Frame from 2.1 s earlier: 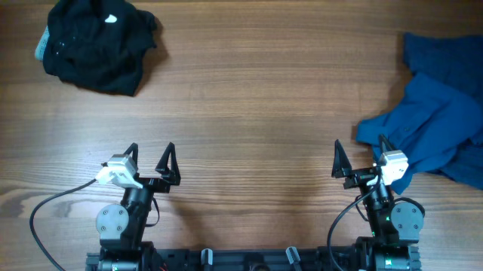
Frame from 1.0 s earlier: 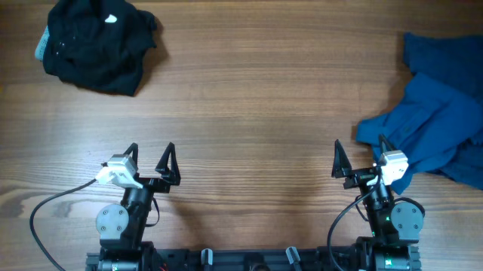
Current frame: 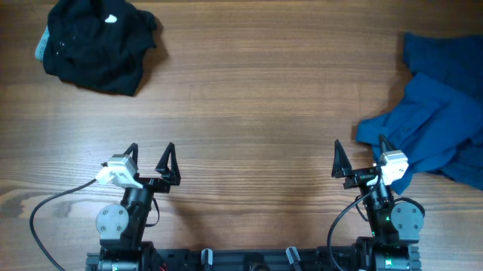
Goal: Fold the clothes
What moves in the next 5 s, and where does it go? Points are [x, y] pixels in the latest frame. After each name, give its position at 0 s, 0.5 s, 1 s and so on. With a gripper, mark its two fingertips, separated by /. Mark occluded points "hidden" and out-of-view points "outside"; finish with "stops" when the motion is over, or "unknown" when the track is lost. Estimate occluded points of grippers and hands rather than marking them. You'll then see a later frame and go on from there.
robot's right gripper: [338, 141]/[378, 135] [338, 141]/[378, 135] [342, 138]/[360, 140] [339, 146]/[361, 134] [368, 94]/[404, 111] [382, 88]/[423, 107] [383, 114]/[418, 137] [372, 137]/[401, 164] [367, 140]/[393, 169] [363, 141]/[390, 168] [364, 142]/[399, 159]

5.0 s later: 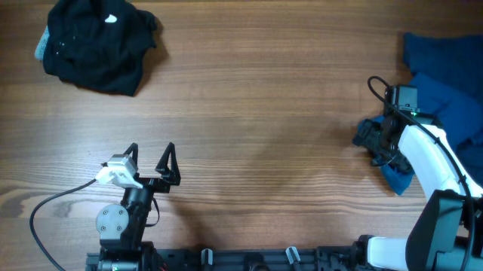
bright blue shirt: [427, 129] [427, 129] [427, 129] [424, 126] [421, 122] [385, 115] [293, 113] [269, 117] stops
robot's right gripper: [364, 142]/[399, 159] [371, 150]/[402, 161] [364, 157]/[398, 167] [379, 157]/[386, 160] [359, 106]/[359, 106] [298, 85]/[299, 85] [219, 88]/[220, 88] [195, 93]/[227, 98] [275, 101]/[312, 114] [288, 128]/[325, 143] [283, 130]/[315, 146]

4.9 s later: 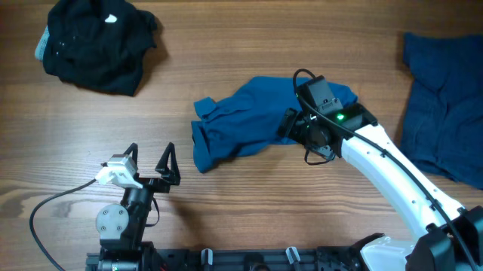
robot's left gripper: [135, 144]/[169, 143] [135, 144]/[169, 143] [158, 141]/[186, 150] [157, 149]/[185, 142] [180, 152]/[205, 142] [193, 163]/[220, 151] [196, 153]/[222, 144] [206, 154]/[223, 148] [213, 151]/[213, 151] stops
robot's right gripper: [283, 128]/[316, 145] [282, 137]/[312, 154] [284, 143]/[313, 162] [284, 142]/[312, 161] [285, 141]/[313, 160] [285, 141]/[313, 160] [285, 141]/[313, 160] [285, 141]/[313, 160] [285, 141]/[313, 160] [282, 128]/[308, 147] [290, 124]/[316, 140]

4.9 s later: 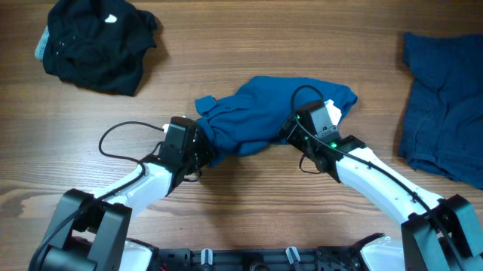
bright blue shirt: [270, 115] [270, 115] [270, 115] [270, 114] [270, 114] [270, 114] [270, 114] [270, 114] [270, 116] [255, 170] [264, 186]
robot's left gripper: [211, 148]/[211, 148] [211, 148]/[211, 148] [211, 148]/[211, 148] [211, 148]/[211, 148] [211, 148]/[211, 148] [211, 147]/[212, 147] [211, 148]/[211, 148] [211, 148]/[211, 148] [209, 142]/[209, 142] [186, 151]/[186, 151] [150, 148]/[150, 148]
robot's right gripper: [286, 124]/[313, 141] [300, 126]/[322, 139] [295, 129]/[312, 139] [297, 127]/[304, 132] [301, 130]/[301, 131] [305, 127]/[309, 130] [296, 129]/[311, 139] [301, 133]/[301, 133] [318, 132]/[318, 132] [345, 152]/[345, 152] [403, 145]/[403, 145]

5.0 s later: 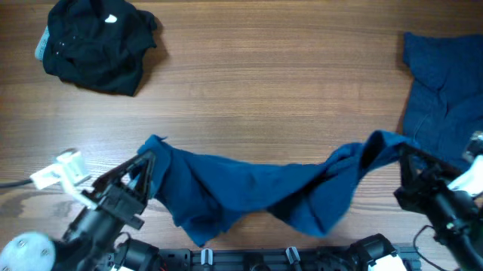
bright blue shirt: [264, 186] [259, 178] [255, 169] [252, 162] stops
robot's left gripper: [150, 148]/[150, 148] [104, 155]/[104, 155] [117, 113]/[117, 113] [119, 95]/[135, 82] [131, 148]/[165, 125] [164, 187]/[196, 166] [170, 201]/[200, 181] [163, 190]/[192, 169] [165, 186]/[193, 165] [179, 179]/[188, 173] [181, 179]/[187, 174]
robot's right gripper: [403, 145]/[403, 145] [433, 144]/[433, 144] [391, 101]/[392, 101] [355, 78]/[355, 78] [354, 78]/[355, 79] [351, 83]/[356, 85] [340, 81]/[364, 90] [336, 83]/[364, 92] [334, 83]/[362, 92] [331, 79]/[357, 87] [306, 98]/[331, 105]

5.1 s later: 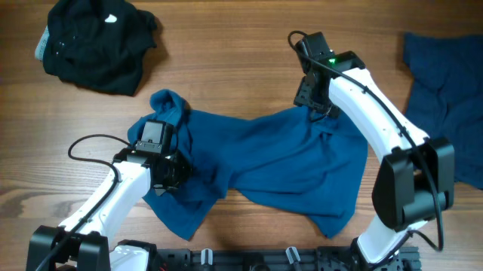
bright blue shirt: [252, 162] [252, 162] [252, 162] [252, 162] [252, 162] [253, 162] [254, 162] [255, 166] [256, 168] stops
robot's left gripper: [180, 179]/[188, 174] [180, 179]/[188, 174] [180, 179]/[188, 174] [180, 181]/[188, 175] [180, 181]/[188, 175] [181, 180]/[187, 175] [190, 173]/[190, 173] [185, 180]/[193, 175] [186, 186]/[191, 182] [194, 180]/[194, 180] [185, 177]/[185, 177]
robot's right gripper: [306, 101]/[328, 109] [307, 115]/[326, 126] [305, 113]/[324, 124] [304, 109]/[324, 123] [306, 111]/[321, 122] [313, 116]/[313, 116] [316, 105]/[316, 105] [325, 108]/[326, 108] [327, 111]/[327, 111] [332, 109]/[332, 109] [354, 132]/[354, 132]

